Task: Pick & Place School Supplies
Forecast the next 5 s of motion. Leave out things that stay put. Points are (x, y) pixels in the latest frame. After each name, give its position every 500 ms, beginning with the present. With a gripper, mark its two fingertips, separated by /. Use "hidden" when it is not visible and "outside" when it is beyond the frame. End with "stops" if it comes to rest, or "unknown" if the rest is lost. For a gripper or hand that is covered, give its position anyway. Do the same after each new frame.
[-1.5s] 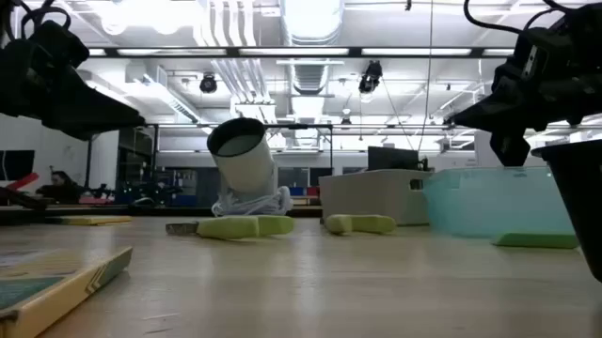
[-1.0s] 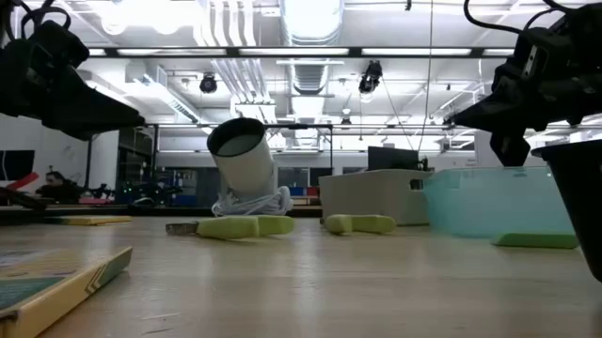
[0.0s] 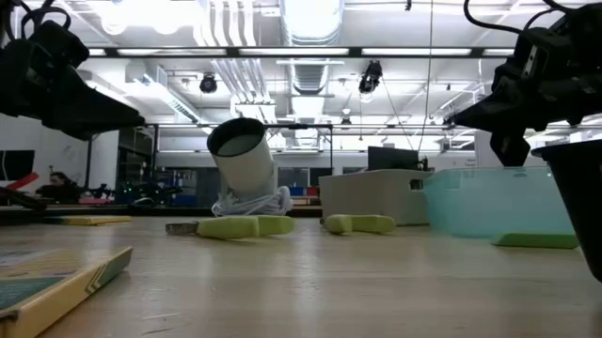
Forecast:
robot's left gripper: (141, 133)/(135, 131) (141, 133)/(135, 131) (141, 133)/(135, 131) (141, 133)/(135, 131) (141, 133)/(135, 131) (141, 133)/(135, 131) (141, 133)/(135, 131) (141, 133)/(135, 131) (141, 133)/(135, 131) (129, 135)/(118, 124) (136, 89)/(125, 77)

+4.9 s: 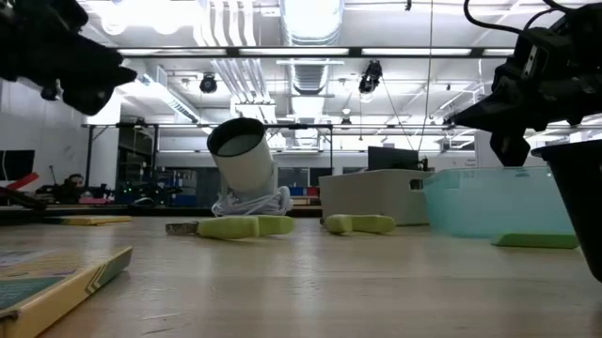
robot's left gripper: (137, 90)/(125, 78) (132, 40)/(121, 21) (80, 38)/(67, 12) outside outside outside outside outside outside outside outside

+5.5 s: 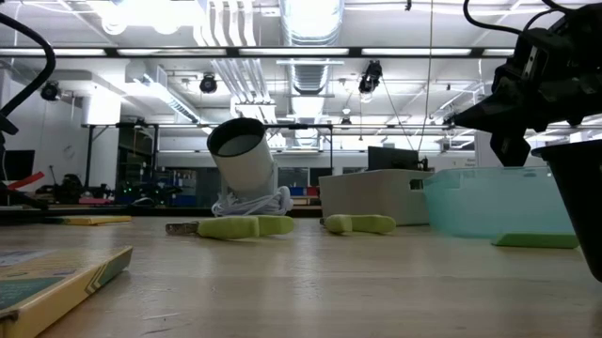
yellow crayon box: hidden hidden hidden hidden hidden hidden hidden (293, 2) (285, 9) (290, 14) (293, 16)
robot's left gripper: outside outside outside outside outside outside outside outside (265, 8)/(265, 8) (266, 15)/(266, 15) (266, 15)/(266, 15)
robot's right gripper: (453, 122)/(453, 122) (453, 122)/(453, 122) (453, 122)/(453, 122) (453, 122)/(453, 122) (453, 122)/(453, 122) (453, 122)/(453, 122) (453, 122)/(453, 122) (453, 122)/(453, 122) (448, 112)/(448, 112) (444, 97)/(444, 97) (446, 60)/(446, 60)

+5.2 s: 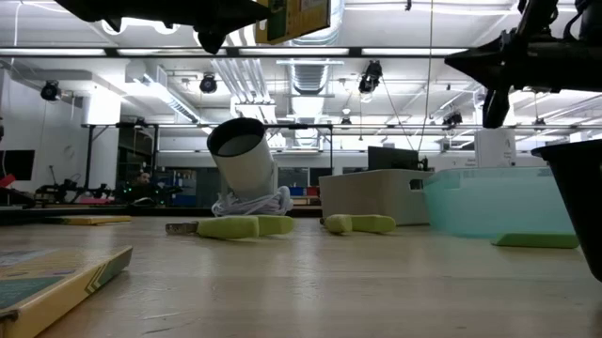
robot's right gripper: (443, 61)/(443, 61) (427, 67)/(427, 72) (422, 77)/(423, 81) (423, 77)/(423, 82) (422, 82)/(423, 89) (421, 73)/(424, 98) (421, 66)/(424, 103) (420, 66)/(424, 103) (421, 66)/(424, 103) (412, 54)/(416, 86) (362, 30)/(367, 62)

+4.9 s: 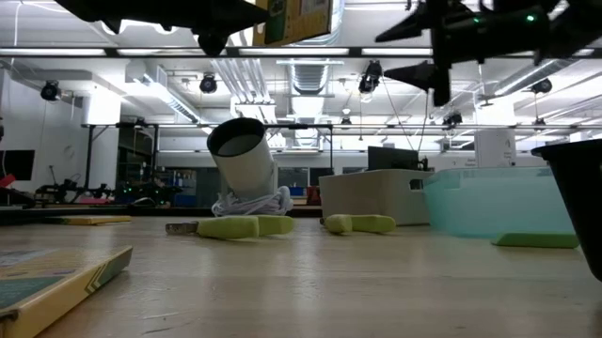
yellow crayon box: (293, 18) (292, 29) (292, 39) stops
robot's left gripper: (264, 20)/(264, 19) (264, 31)/(264, 30) stops
robot's right gripper: (373, 41)/(380, 72) (340, 11)/(344, 42) (339, 1)/(343, 33) (345, 5)/(352, 28) (338, 7)/(346, 29) (322, 17)/(335, 32) (322, 16)/(335, 33) (319, 12)/(329, 30) (317, 3)/(322, 15) (317, 21)/(319, 26) (318, 22)/(319, 25)

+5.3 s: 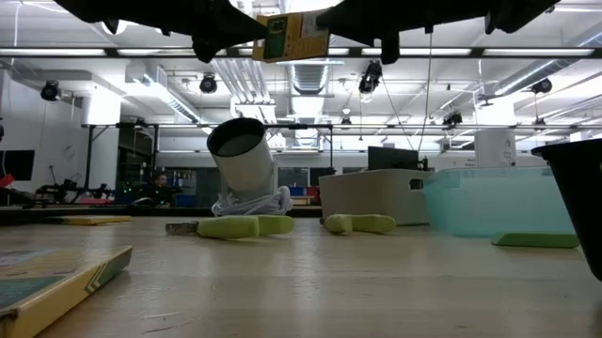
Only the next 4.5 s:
yellow crayon box: (292, 37) (292, 37) (298, 38) (341, 52) (426, 94) (483, 149) (501, 180) (500, 205) (499, 218) (499, 219)
robot's left gripper: (263, 36)/(263, 34) (262, 40)/(264, 31) (257, 33)/(260, 22) (244, 34)/(247, 24) (251, 45)/(254, 36) (251, 47)/(255, 39) stops
robot's right gripper: (318, 23)/(319, 25) (318, 23)/(319, 26) (319, 23)/(320, 25) (360, 34)/(361, 36) (450, 58)/(453, 60) (494, 124)/(497, 126) (499, 160)/(504, 162) (504, 168)/(519, 174) (491, 161)/(509, 169) (421, 106)/(430, 118)

